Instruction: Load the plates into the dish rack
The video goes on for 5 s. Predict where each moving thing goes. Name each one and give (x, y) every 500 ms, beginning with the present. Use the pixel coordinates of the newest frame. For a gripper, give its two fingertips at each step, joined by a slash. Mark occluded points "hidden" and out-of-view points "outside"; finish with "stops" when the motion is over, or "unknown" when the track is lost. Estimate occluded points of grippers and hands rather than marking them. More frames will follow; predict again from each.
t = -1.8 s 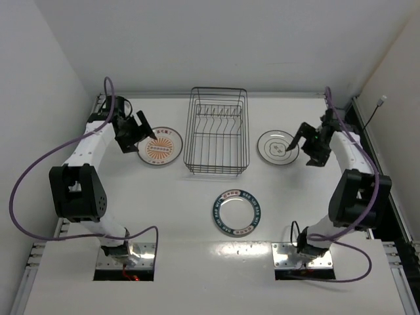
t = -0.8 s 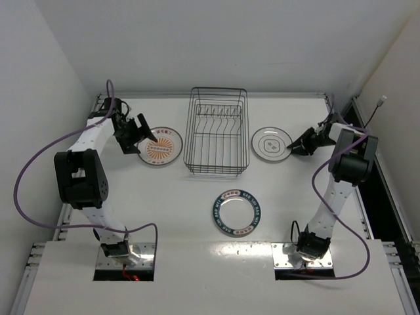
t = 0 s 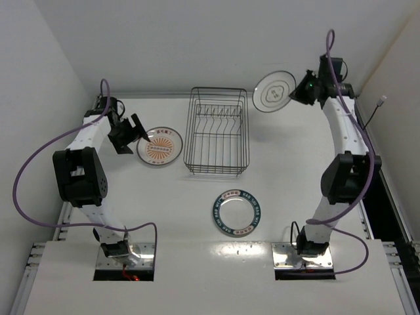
white plate with thin dark rings: (274, 91) (250, 100) (245, 107) (241, 111) stops
orange sunburst plate: (159, 146) (159, 146) (159, 146) (159, 146) (162, 145) (165, 136) (162, 113) (186, 115) (201, 107) (225, 99) (243, 105)
left gripper: (150, 141)/(133, 153) (148, 142)/(131, 154) (147, 143)/(130, 154) (149, 145)/(132, 158) (154, 152)/(142, 162) (151, 148)/(149, 150) (148, 126)/(146, 129) (170, 127)/(168, 129) (175, 123)/(172, 129) (171, 123)/(165, 133) (164, 129)/(157, 139)
right gripper: (289, 95)/(291, 98) (258, 96)/(260, 98) (248, 103)/(251, 104) (239, 107)/(243, 108) (241, 105)/(251, 107) (242, 99)/(262, 104) (212, 113)/(220, 121) (207, 117)/(212, 122) (215, 112)/(218, 113) (234, 102)/(237, 104) (245, 106)/(248, 108)

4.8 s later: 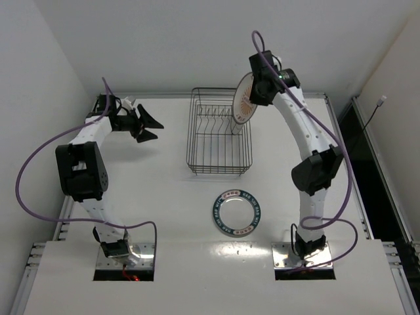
orange sunburst plate: (245, 98) (240, 109) (237, 110) (234, 110) stops
green-rimmed plate: (236, 213) (236, 213) (236, 213) (236, 213) (236, 213) (236, 213) (236, 213) (236, 213) (237, 202) (246, 164) (237, 101)
left gripper: (164, 127)/(157, 138) (164, 130)/(157, 141) (163, 133)/(156, 144) (162, 137)/(156, 147) (162, 138)/(156, 148) (162, 139)/(155, 150) (160, 141)/(153, 152) (159, 144)/(152, 155) (157, 145)/(151, 156) stops
right gripper: (249, 100)/(252, 102) (239, 109)/(243, 111) (235, 112)/(238, 113) (231, 115)/(235, 117) (231, 115)/(239, 116) (243, 133)/(260, 137) (259, 202)/(271, 209) (255, 207)/(259, 210) (256, 198)/(258, 201) (265, 160)/(267, 163) (250, 101)/(253, 104)

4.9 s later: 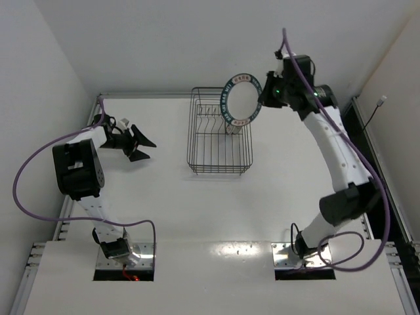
green-rimmed plate: (241, 100) (221, 104) (230, 104) (227, 106) hidden hidden hidden hidden hidden hidden hidden
right gripper: (258, 100)/(261, 103) (221, 104)/(225, 105) (226, 102)/(229, 103) (221, 104)/(225, 105) (213, 109)/(217, 110) (210, 114)/(213, 115) (211, 113)/(214, 115) (212, 112)/(215, 113) stops

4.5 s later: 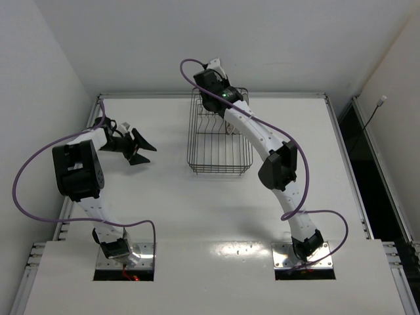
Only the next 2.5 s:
right gripper: (213, 110)/(216, 112) (212, 110)/(216, 112) (212, 110)/(215, 112) (214, 111)/(218, 112) (219, 113)/(223, 114) (221, 108)/(239, 107)

